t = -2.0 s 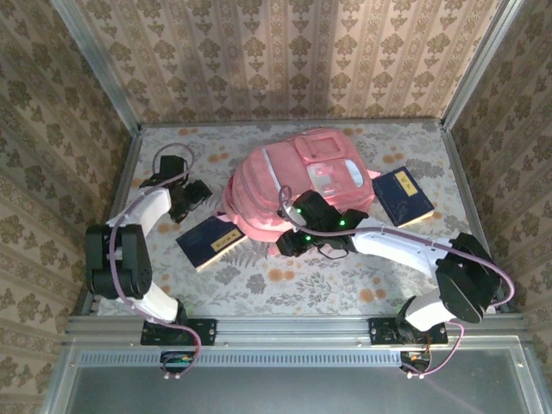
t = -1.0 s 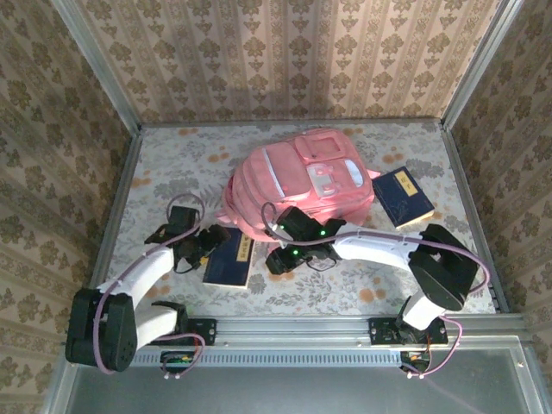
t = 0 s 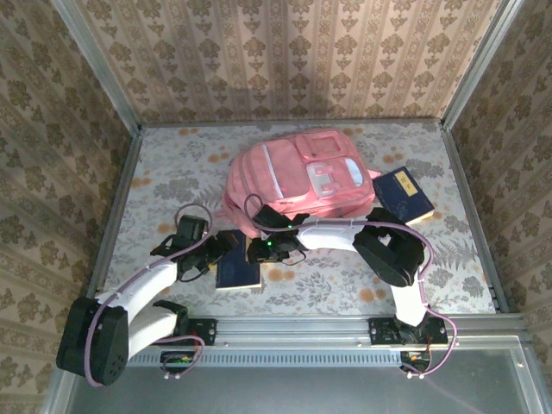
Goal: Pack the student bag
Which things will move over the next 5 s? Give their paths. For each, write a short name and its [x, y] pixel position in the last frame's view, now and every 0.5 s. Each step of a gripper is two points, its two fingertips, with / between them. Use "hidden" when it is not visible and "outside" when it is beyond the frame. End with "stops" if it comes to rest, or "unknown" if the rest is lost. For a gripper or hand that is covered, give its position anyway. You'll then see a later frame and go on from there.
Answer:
navy book with yellow label: [238, 260] [237, 260] [237, 260] [239, 260] [242, 254] [225, 216] [235, 187] [242, 185] [253, 185] [263, 184] [290, 167]
robot's left gripper: [217, 260]/[234, 245] [217, 260]/[234, 245] [216, 262]/[233, 247] [200, 254]/[219, 238] [183, 249]/[204, 231] [198, 225]/[216, 210] [221, 194]/[223, 190] [228, 187]/[228, 186] [237, 186]/[237, 185] [238, 185]/[240, 180] [256, 188]/[258, 182]
robot's right gripper: [251, 260]/[261, 260] [256, 260]/[257, 260] [245, 258]/[249, 258] [253, 260]/[254, 261] [249, 249]/[251, 249] [235, 215]/[236, 215] [251, 191]/[252, 192] [264, 188]/[276, 193] [263, 173]/[267, 180] [279, 172]/[280, 173] [306, 162]/[306, 163]

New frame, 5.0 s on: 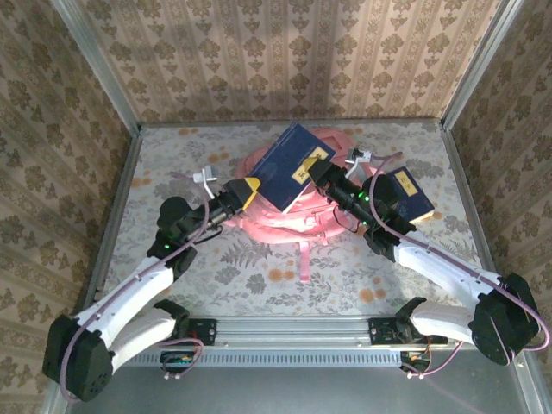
navy book with yellow label: [290, 167] [292, 161] [293, 162] [278, 170] [241, 188] [211, 204] [209, 209] [207, 213] [207, 211] [232, 193] [250, 175]
robot's left gripper: [255, 189]/[258, 182] [268, 177]/[270, 172] [280, 169]/[280, 167] [280, 168]/[280, 168] [237, 173]/[238, 172] [200, 211]/[202, 209] [198, 215]/[200, 214] [198, 215]/[200, 213] [196, 214]/[198, 213] [223, 193]/[224, 191] [250, 171]/[250, 169]
robot's right gripper: [305, 162]/[306, 163] [308, 158]/[308, 159] [310, 160]/[310, 161] [311, 160]/[311, 161] [315, 164]/[325, 170] [280, 172]/[291, 173] [272, 180]/[280, 181] [269, 184]/[271, 184] [284, 157]/[285, 157] [297, 139]/[297, 139] [302, 139]/[302, 139]

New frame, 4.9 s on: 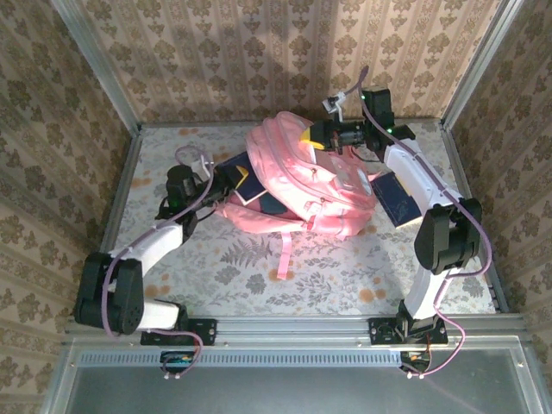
pink backpack: [304, 179] [304, 179] [304, 179] [305, 179] [304, 182] [301, 189] stops
navy book with yellow label: [402, 197] [402, 197] [402, 197] [402, 197] [402, 197] [402, 197] [402, 197] [402, 197] [400, 204] [391, 217] [385, 223]
robot's left gripper: [246, 174]/[246, 172] [281, 173]/[282, 171] [310, 180]/[314, 176] [290, 181]/[300, 169] [244, 186]/[254, 173] [204, 197]/[219, 184] [231, 202]/[251, 197] [246, 204]/[267, 203] [251, 203]/[272, 203] [270, 207]/[290, 209] [334, 230]/[352, 237]
robot's right gripper: [301, 139]/[301, 139] [303, 137]/[304, 138] [303, 140]/[303, 140] [306, 139]/[307, 139] [311, 143]/[312, 143] [279, 169]/[286, 169] [364, 150]/[385, 153] [402, 189]/[403, 189] [409, 207]/[409, 207] [389, 227]/[390, 227] [387, 228]/[388, 228]

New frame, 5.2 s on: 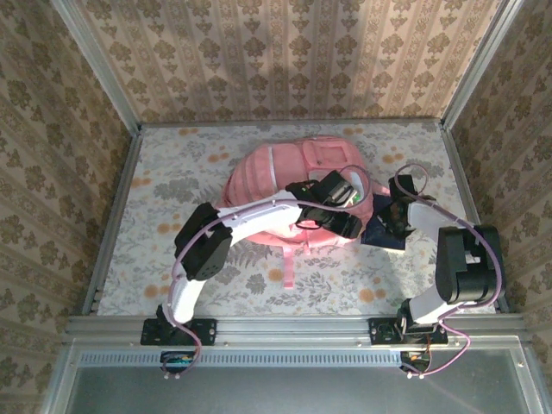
pink backpack: [299, 191] [280, 166] [274, 159] stops
navy book with yellow label: [385, 223] [371, 233] [363, 237] [361, 236] [342, 238] [312, 243] [309, 244] [308, 245] [308, 245] [309, 244] [314, 241]
robot's left gripper: [337, 224]/[355, 232] [304, 196]/[322, 200] [291, 192]/[312, 195] [298, 218]/[319, 224] [289, 223]/[310, 228] [280, 237]/[301, 239] [277, 239]/[296, 240] [286, 240]/[304, 241] [288, 240]/[305, 242] [290, 241]/[307, 241] [268, 233]/[286, 230]
robot's right gripper: [388, 228]/[388, 229] [378, 235]/[378, 235] [347, 240]/[355, 244] [385, 229]/[399, 241] [366, 219]/[377, 229] [327, 234]/[336, 240] [327, 238]/[338, 246] [322, 240]/[329, 247] [322, 237]/[328, 243] [318, 239]/[323, 243] [319, 234]/[320, 234]

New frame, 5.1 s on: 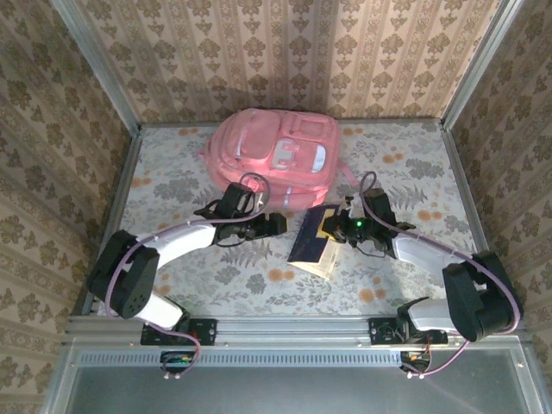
navy book with yellow label: [316, 241] [305, 223] [306, 223] [303, 223] [302, 220] [303, 214] [304, 207] [306, 201] [307, 195] [309, 190] [284, 190]
robot's left gripper: [268, 232]/[286, 228] [281, 227]/[293, 219] [297, 222]/[300, 211] [297, 212]/[297, 211] [284, 201]/[284, 200] [283, 197]/[283, 196] [284, 199]/[284, 198] [278, 201]/[280, 193] [291, 209]/[295, 202] [291, 197]/[292, 193] [291, 195]/[292, 194]
robot's right gripper: [318, 229]/[319, 230] [310, 214]/[310, 214] [306, 210]/[307, 211] [306, 208]/[306, 209] [311, 218]/[321, 224] [307, 201]/[316, 210] [309, 198]/[310, 200] [328, 183]/[329, 185] [328, 176]/[329, 178] [326, 181]/[327, 183] [321, 185]/[322, 186]

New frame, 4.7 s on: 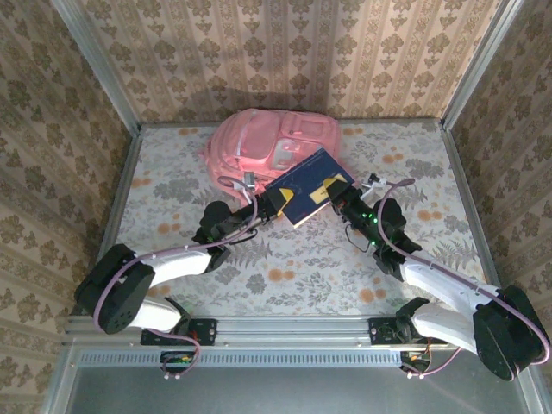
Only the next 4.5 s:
pink backpack: [274, 159] [274, 159] [274, 159] [281, 160] [291, 162] [302, 164] [304, 165] [303, 165] [304, 168] [307, 172]
navy book with yellow label: [310, 187] [266, 193] [223, 198] [204, 200] [201, 199] [198, 199] [198, 199] [200, 200] [209, 202] [227, 203]
robot's left gripper: [291, 196]/[292, 193] [275, 190]/[275, 189] [204, 188]/[206, 187] [188, 204]/[191, 203] [187, 203]/[190, 202] [189, 203]/[191, 202] [190, 204]/[193, 203] [192, 205]/[195, 204] [194, 207]/[197, 206] [217, 211]/[219, 210]
robot's right gripper: [325, 182]/[326, 183] [321, 183]/[324, 190] [297, 161]/[307, 165] [263, 159]/[264, 159] [278, 174]/[278, 174] [321, 177]/[324, 177] [279, 159]/[287, 159] [275, 168]/[275, 168] [288, 161]/[288, 161] [302, 146]/[302, 146]

